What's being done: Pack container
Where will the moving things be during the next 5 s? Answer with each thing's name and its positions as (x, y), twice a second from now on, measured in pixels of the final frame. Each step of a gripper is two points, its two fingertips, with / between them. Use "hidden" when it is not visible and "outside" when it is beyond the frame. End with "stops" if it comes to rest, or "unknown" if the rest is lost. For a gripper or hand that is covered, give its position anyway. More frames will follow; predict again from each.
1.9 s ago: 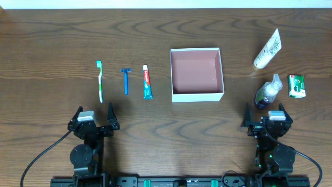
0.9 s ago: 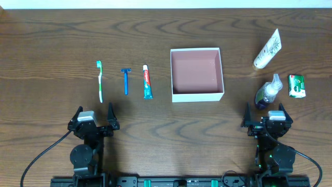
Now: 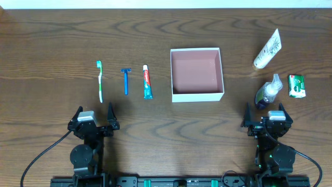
robot's left gripper: (82, 107)/(110, 105) (82, 101)/(112, 102) (96, 64)/(125, 75) (114, 32)/(139, 36) (133, 51)/(159, 55) (126, 52)/(151, 53) (133, 64)/(157, 61) (136, 71)/(159, 67) (136, 73)/(158, 69) (136, 74)/(158, 71) (136, 76)/(158, 73)

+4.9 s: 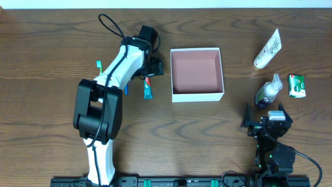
red and teal toothpaste tube: (147, 83) (147, 83) (147, 83) (147, 83) (147, 83) (147, 83) (146, 83) (146, 81) (151, 58) (167, 33) (181, 47)
robot's left gripper: (136, 74)/(159, 71) (136, 77)/(158, 74) (136, 79)/(158, 76) (136, 80)/(158, 78) (136, 80)/(158, 78) (136, 81)/(158, 79) (142, 81)/(153, 80) (146, 80)/(149, 80) (148, 57)/(150, 57) (180, 32)/(182, 32) (183, 46)/(186, 46)

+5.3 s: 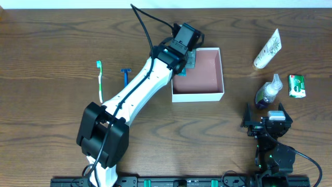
red and teal toothpaste tube: (182, 57) (183, 68) (183, 71) (183, 74) (183, 76) (180, 75) (176, 76) stops
robot's left gripper: (184, 53)/(186, 53) (187, 63)/(189, 63) (187, 68)/(189, 69) (186, 72)/(188, 72) (187, 71)/(188, 71) (183, 71)/(185, 71) (182, 70)/(185, 71) (184, 60)/(192, 61) (145, 56)/(157, 57) (123, 73)/(136, 72) (127, 83)/(139, 81)

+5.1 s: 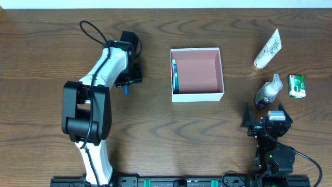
blue razor: (126, 80) (126, 80) (126, 80) (126, 80) (126, 80) (126, 80) (129, 73) (133, 46) (184, 49) (183, 60) (181, 72)
robot's left gripper: (125, 82)/(137, 80) (123, 79)/(135, 77) (120, 77)/(132, 76) (120, 79)/(132, 77) (124, 81)/(135, 79) (127, 81)/(133, 80) (130, 79)/(131, 78) (145, 30)/(146, 30) (189, 45)/(190, 46) (188, 62)/(189, 62) (184, 71)/(185, 71)

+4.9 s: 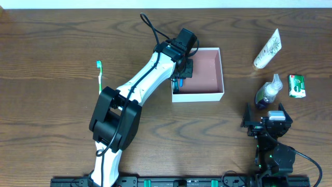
blue razor: (181, 72) (186, 77) (188, 79) stops
robot's left gripper: (184, 71)/(185, 71) (181, 70)/(184, 70) (181, 68)/(186, 68) (127, 52)/(135, 51) (101, 81)/(108, 80) (96, 82)/(104, 80) (99, 86)/(107, 84) (94, 84)/(102, 83) stops

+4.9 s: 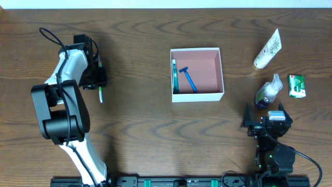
green and white toothbrush: (100, 81) (100, 81) (100, 81) (100, 81) (100, 81) (112, 73) (141, 52) (171, 31) (187, 60) (182, 71) (182, 72)
robot's left gripper: (95, 85)/(103, 84) (95, 84)/(103, 83) (96, 84)/(104, 83) (97, 87)/(105, 86) (99, 86)/(103, 86) (101, 85)/(101, 85) (98, 64)/(99, 64) (172, 39)/(173, 39) (190, 63)/(191, 63) (185, 74)/(185, 74) (184, 75)/(185, 75)

